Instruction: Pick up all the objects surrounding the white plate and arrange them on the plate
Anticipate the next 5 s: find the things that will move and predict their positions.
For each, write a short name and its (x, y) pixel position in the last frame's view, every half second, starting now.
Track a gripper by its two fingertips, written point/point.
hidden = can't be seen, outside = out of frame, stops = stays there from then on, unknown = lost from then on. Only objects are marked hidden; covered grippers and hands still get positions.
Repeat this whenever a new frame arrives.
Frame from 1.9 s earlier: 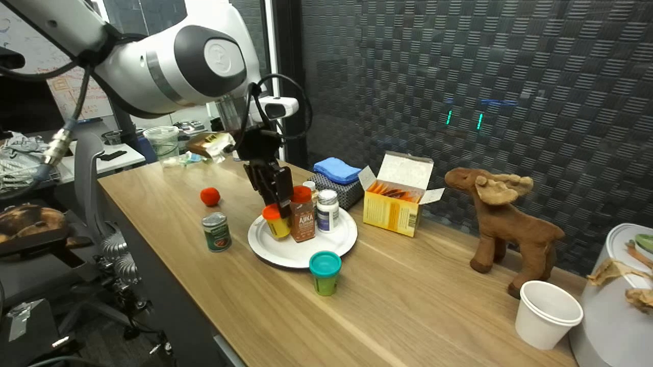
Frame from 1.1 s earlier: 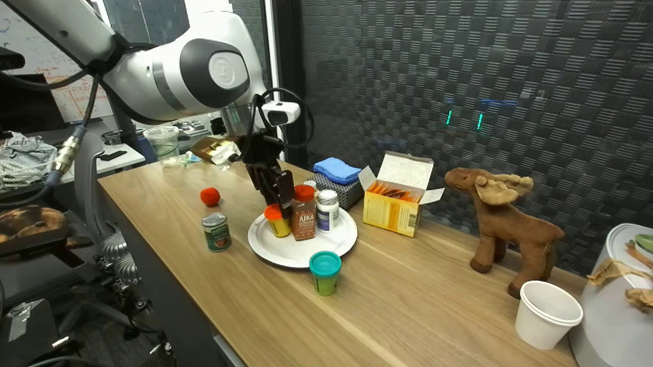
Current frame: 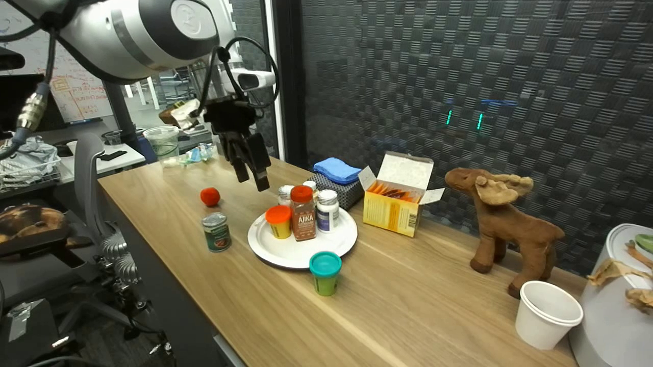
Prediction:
small green tin can: (216, 232) (216, 232) (216, 232) (216, 232) (216, 232) (220, 229) (229, 221) (238, 214) (264, 220) (298, 232) (310, 226)
gripper: (265, 188)/(246, 181) (239, 193)/(222, 184) (225, 210)/(210, 198) (214, 224)/(202, 208) (216, 225)/(206, 208) (220, 226)/(210, 210) (221, 228)/(216, 219) (233, 216)/(229, 208) (276, 199)/(271, 191) (304, 229)/(299, 219) (320, 225)/(317, 213)

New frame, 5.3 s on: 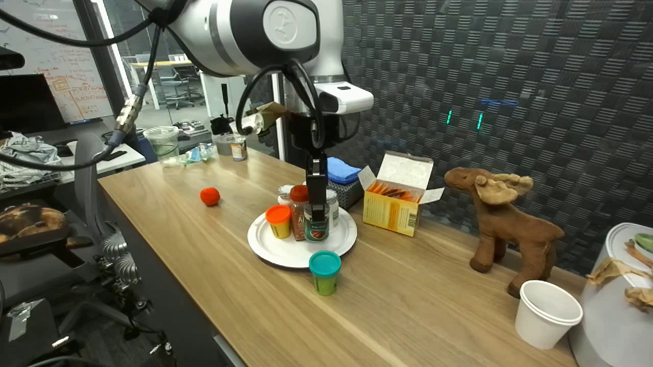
gripper: (320, 221)/(319, 209) (325, 217)/(327, 206) (332, 212)/(334, 203) (330, 215)/(332, 206) (330, 215)/(332, 205) (333, 210)/(338, 193) (339, 201)/(348, 182) (304, 237)/(326, 212) (288, 282)/(319, 250) (309, 289)/(342, 253) (322, 276)/(352, 240)

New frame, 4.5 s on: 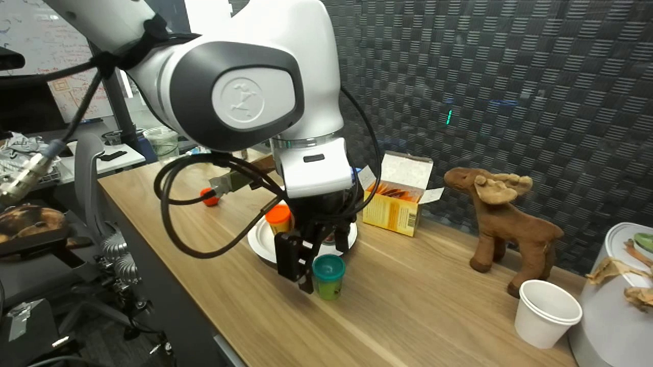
gripper: (308, 290)/(340, 253) (321, 278)/(352, 241) (329, 269)/(354, 234) (328, 268)/(352, 232) (299, 286)/(325, 250) (308, 294)/(335, 256) (326, 277)/(350, 241) (332, 271)/(354, 236) (331, 246)/(345, 214) (331, 247)/(344, 216) (319, 264)/(339, 231)

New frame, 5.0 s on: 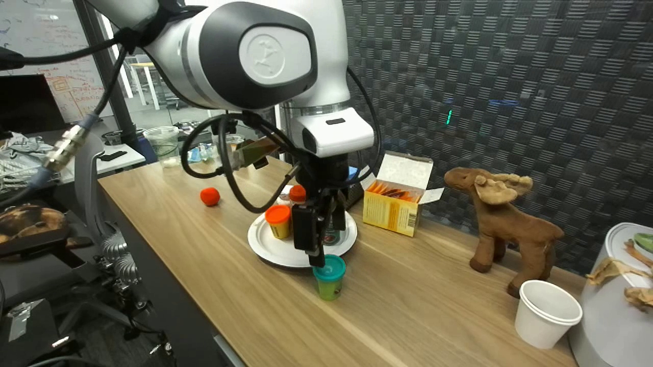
green tub with teal lid: (329, 277) (329, 277) (330, 277) (341, 271) (328, 254) (308, 233) (303, 228) (304, 239) stops
gripper: (319, 264)/(339, 231) (317, 282)/(340, 247) (312, 289)/(333, 263) (328, 281)/(345, 261) (315, 259)/(332, 239) (295, 240)/(312, 223) (290, 233)/(307, 219) (290, 245)/(310, 229) (293, 236)/(324, 210) (296, 197)/(321, 171) (238, 155)/(253, 137)

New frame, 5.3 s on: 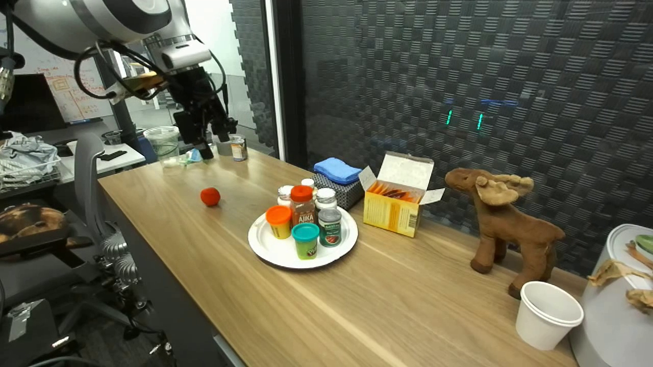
red toy fruit: (210, 197) (210, 197) (210, 197) (210, 197) (211, 196) (212, 196) (224, 187) (253, 176) (262, 195) (267, 214) (266, 226)
gripper: (211, 157)/(226, 141) (196, 183)/(211, 167) (192, 191)/(207, 175) (201, 196)/(215, 179) (206, 200)/(220, 183) (206, 205)/(216, 195) (218, 198)/(227, 190) (249, 179)/(260, 170) (256, 208)/(271, 196) (260, 226)/(275, 212) (259, 238)/(274, 223)

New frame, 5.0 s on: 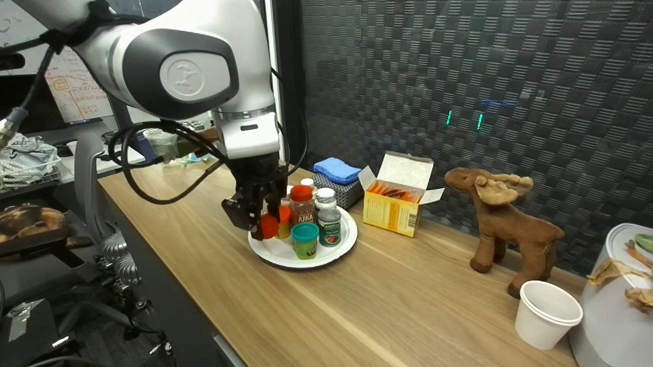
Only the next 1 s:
red toy fruit: (266, 226) (280, 240) (275, 242)
gripper: (259, 238)/(274, 223) (262, 238)/(286, 211) (276, 242)/(302, 210)

